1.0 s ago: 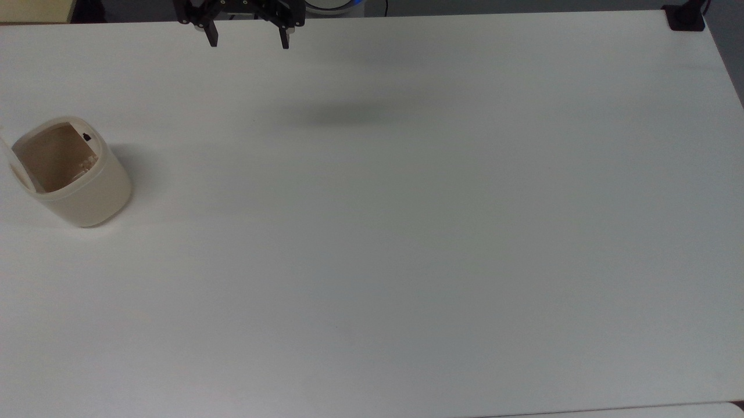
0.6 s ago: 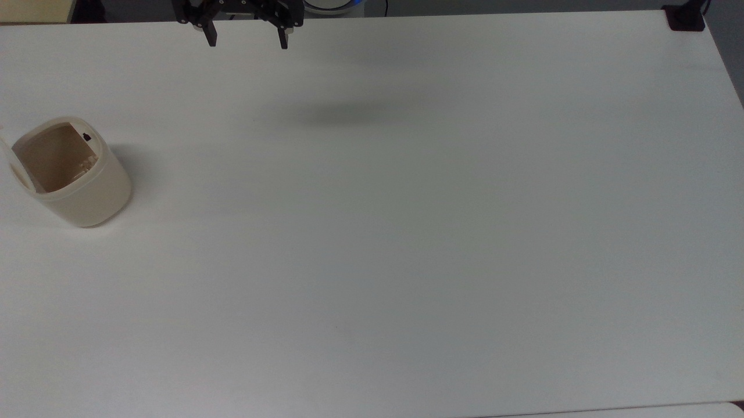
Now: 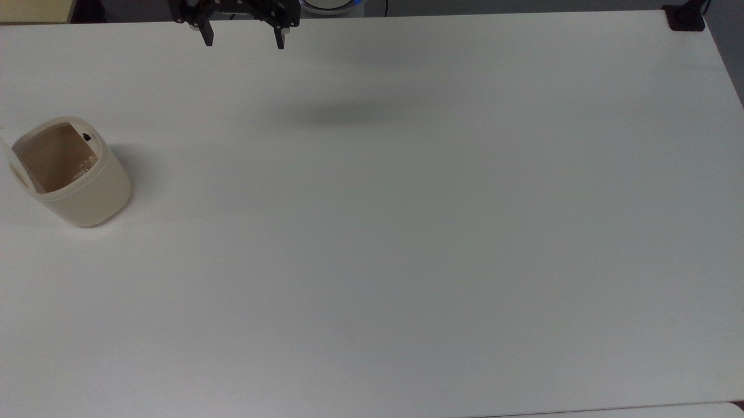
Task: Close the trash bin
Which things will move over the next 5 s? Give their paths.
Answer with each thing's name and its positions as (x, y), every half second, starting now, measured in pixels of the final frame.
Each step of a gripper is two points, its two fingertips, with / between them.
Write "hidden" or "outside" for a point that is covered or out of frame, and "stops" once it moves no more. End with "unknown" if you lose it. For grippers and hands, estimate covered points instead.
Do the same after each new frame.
beige trash bin lid: (16, 161) (16, 161) (16, 161) (16, 162) (15, 163) (16, 163) (20, 162) (42, 158) (54, 158) stops
gripper: (216, 45)/(283, 49) (225, 50)/(250, 52) (144, 71)/(149, 72) (15, 121)/(18, 123) outside outside outside (47, 145)/(50, 147) (82, 158)/(85, 160) (83, 160)/(86, 162) (76, 130)/(80, 133)

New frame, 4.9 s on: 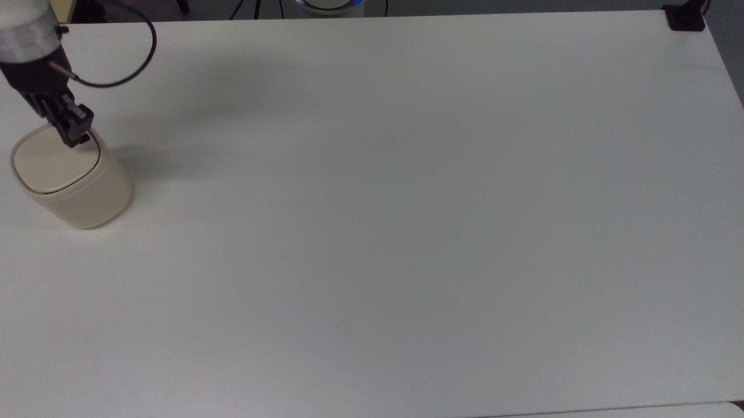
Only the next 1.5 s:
gripper: (79, 148)/(82, 151) (123, 73)/(141, 81) (221, 50)/(287, 59) (245, 68)/(312, 75)

